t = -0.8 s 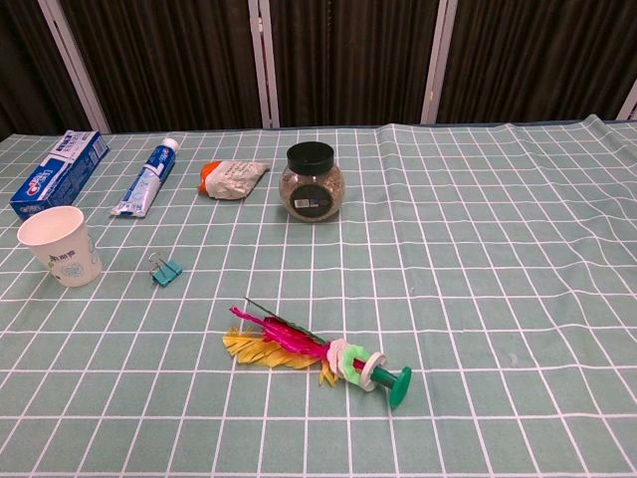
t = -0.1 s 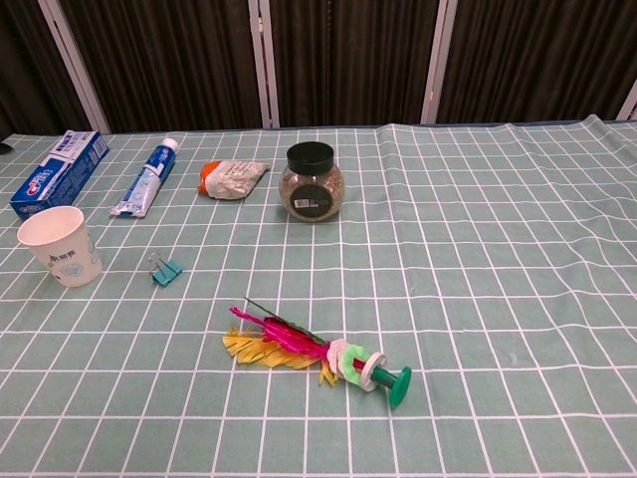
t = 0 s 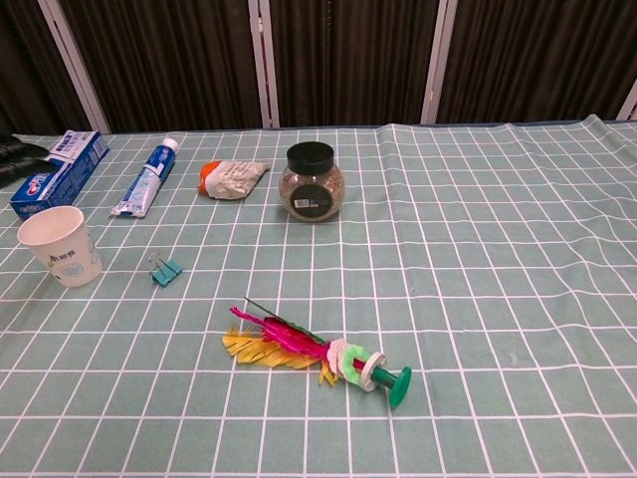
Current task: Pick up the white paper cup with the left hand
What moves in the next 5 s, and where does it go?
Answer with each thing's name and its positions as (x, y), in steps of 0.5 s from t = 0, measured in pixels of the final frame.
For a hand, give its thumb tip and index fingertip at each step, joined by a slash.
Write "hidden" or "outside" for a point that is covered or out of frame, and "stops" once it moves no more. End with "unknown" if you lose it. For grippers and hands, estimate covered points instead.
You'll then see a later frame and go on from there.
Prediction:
white paper cup: (62, 247) (61, 248) (61, 249) (65, 249) (71, 258) (80, 291) (110, 267) (102, 280) (101, 282) (92, 270) (113, 246)
left robot hand: (0, 227)/(59, 168) (17, 248)/(85, 197) (32, 264)/(98, 222) (45, 262)/(69, 230) (56, 275)/(76, 237) (44, 310)/(93, 255) (38, 298)/(124, 198) (69, 303)/(167, 230) (77, 318)/(154, 265) (86, 303)/(122, 262) (110, 258)/(125, 219)

